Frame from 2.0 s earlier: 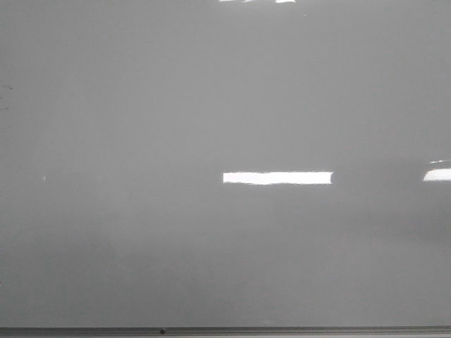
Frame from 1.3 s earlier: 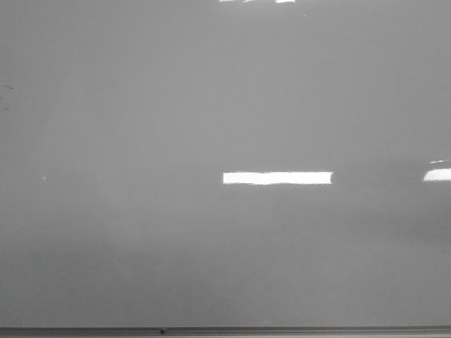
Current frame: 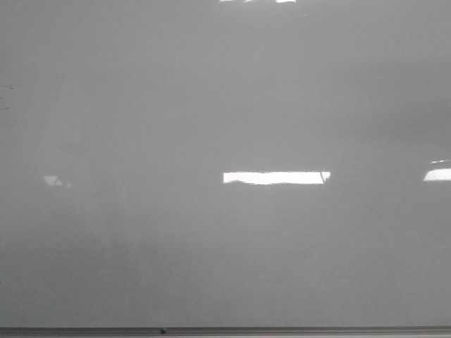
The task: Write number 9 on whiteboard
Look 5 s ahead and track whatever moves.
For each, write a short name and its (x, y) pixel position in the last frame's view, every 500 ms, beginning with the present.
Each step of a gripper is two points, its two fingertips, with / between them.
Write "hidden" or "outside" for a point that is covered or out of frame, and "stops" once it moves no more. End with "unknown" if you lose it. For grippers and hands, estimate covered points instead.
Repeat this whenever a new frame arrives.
whiteboard marker with red attachment: hidden hidden hidden hidden hidden hidden hidden hidden (1, 21) (123, 73) (166, 87)
left gripper: outside outside outside outside outside outside outside outside outside (80, 138)/(93, 121) (104, 169)/(123, 146)

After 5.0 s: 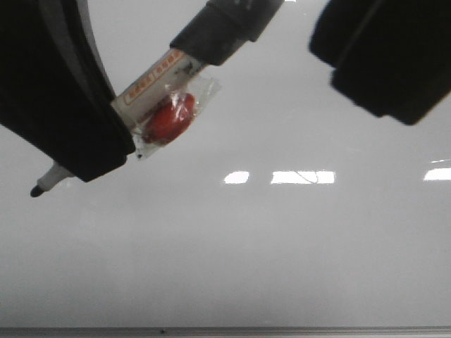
whiteboard marker with red attachment: (166, 87) (169, 81) (168, 81) (288, 71) (405, 15) (344, 22) (296, 35) (267, 67) (275, 67) (279, 80) (280, 99)
left gripper: (104, 169)/(123, 146) (116, 157)/(133, 136) (116, 157)/(133, 137) (48, 69)/(65, 41) outside outside outside outside outside outside outside
right gripper: (356, 99)/(323, 55) (242, 83)/(214, 58) (217, 75)/(193, 55) (330, 66)/(307, 48) outside (367, 30)/(354, 12) (323, 39)/(311, 22) (292, 79)/(282, 63) (301, 89)/(291, 71) (323, 106)/(310, 79) (347, 127)/(329, 90)

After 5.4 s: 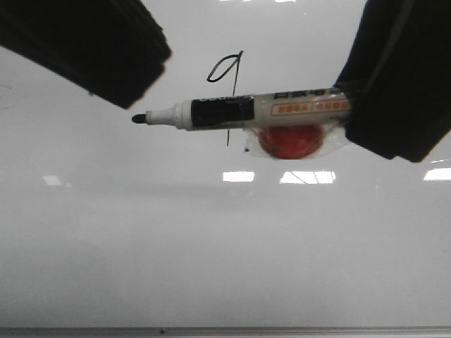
whiteboard marker with red attachment: (280, 114) (269, 102) (261, 95) hidden hidden hidden hidden hidden hidden hidden hidden
left gripper: (143, 88)/(162, 56) (210, 147)/(227, 117) (215, 134)/(230, 107) outside outside outside outside outside outside outside outside
right gripper: (366, 144)/(345, 99) (351, 135)/(331, 88) (348, 136)/(326, 81) outside outside outside outside outside outside outside outside

